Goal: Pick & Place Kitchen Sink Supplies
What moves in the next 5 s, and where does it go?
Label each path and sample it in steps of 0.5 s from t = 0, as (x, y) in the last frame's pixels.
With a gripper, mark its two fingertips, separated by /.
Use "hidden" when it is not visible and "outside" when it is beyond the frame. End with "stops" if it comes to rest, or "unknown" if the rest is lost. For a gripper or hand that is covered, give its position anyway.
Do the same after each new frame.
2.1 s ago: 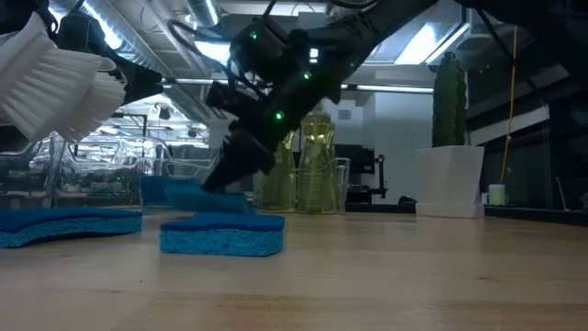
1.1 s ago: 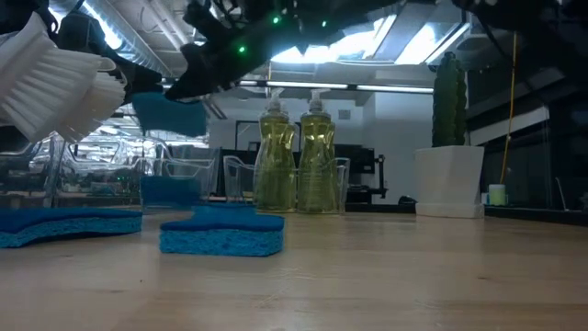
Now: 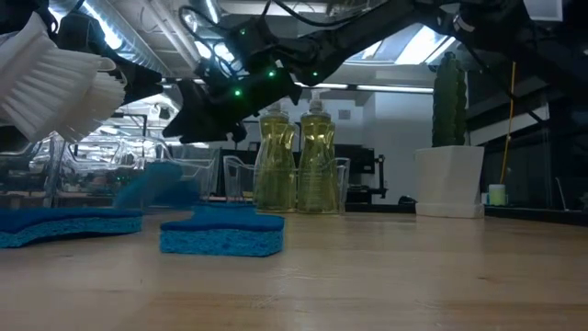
blue sponge: (149, 187) (150, 197) (143, 205) stops
blue sponge: (225, 212) (231, 212) (234, 213) (235, 213) (235, 213) (241, 201) (250, 181) (241, 132) (195, 87) (175, 124) (137, 183)
blue sponge: (170, 192) (172, 195) (171, 203) stops
robot's right gripper: (164, 132)/(180, 138) (182, 147)/(193, 149) (186, 130)/(194, 133) (247, 151)/(248, 156) (247, 213)/(252, 204) (245, 218)/(250, 210) (267, 211)/(267, 211) (257, 115)/(257, 115) (207, 73)/(207, 73) (184, 104)/(187, 105) (161, 77)/(181, 98)

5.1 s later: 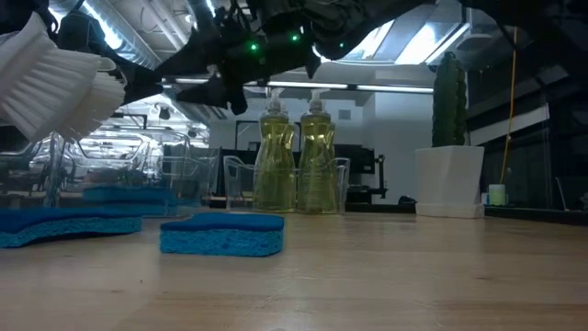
blue sponge: (222, 234) (222, 234) (222, 234) (222, 234) (222, 234) (221, 234) (219, 225) (226, 197) (233, 169) (215, 157) (180, 157)
robot's right gripper: (157, 71)/(177, 95) (168, 4)/(182, 45) outside/(194, 1) outside (325, 129)/(277, 128) (247, 196)/(238, 172) (223, 253)/(228, 224) (228, 230)/(228, 228) (227, 178)/(227, 178) (206, 96)/(206, 95) (179, 95)/(179, 94)

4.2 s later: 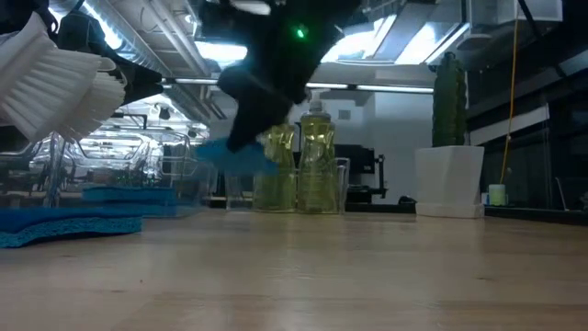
blue sponge: (236, 157) (201, 157) (166, 157) (130, 157) (119, 167) stops
robot's right gripper: (234, 149)/(234, 148) (191, 89)/(192, 89) (181, 99)/(182, 99) (172, 106)/(179, 111) (168, 108)/(180, 120) (164, 88)/(172, 100) (203, 33)/(204, 46) (265, 99)/(252, 103) (156, 159)/(158, 156) (95, 230)/(98, 211) (83, 214)/(81, 184)

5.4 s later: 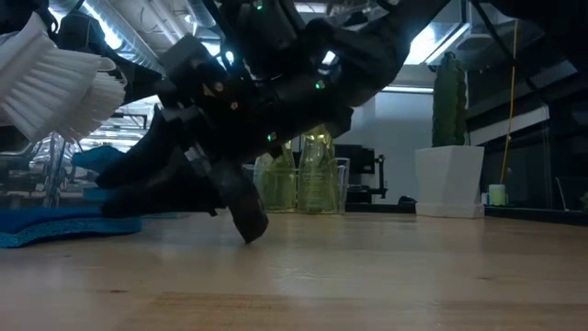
blue sponge: (64, 226) (64, 226) (66, 225) (58, 225) (50, 225) (56, 223) (118, 219) (171, 196) (211, 145) (200, 101) (181, 108)
robot's right gripper: (102, 209)/(98, 183) (106, 209)/(101, 184) (117, 221)/(113, 196) (127, 235)/(121, 209) (101, 277)/(93, 247) (93, 261)/(93, 259) (137, 232)/(137, 231) (211, 200)/(211, 200) (247, 158)/(247, 158) (219, 89)/(219, 89) (202, 118)/(202, 118)

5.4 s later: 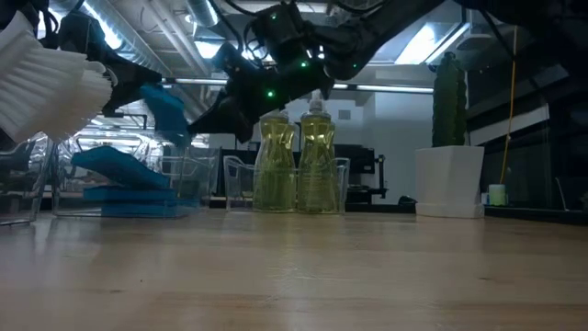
blue sponge: (167, 116) (152, 162) stops
robot's right gripper: (191, 129)/(192, 128) (193, 125)/(205, 128) (195, 63)/(202, 85) outside/(262, 19) outside/(351, 8) outside/(410, 36) (486, 28)/(443, 56) (480, 65)/(445, 83) (503, 90)/(464, 109) stops

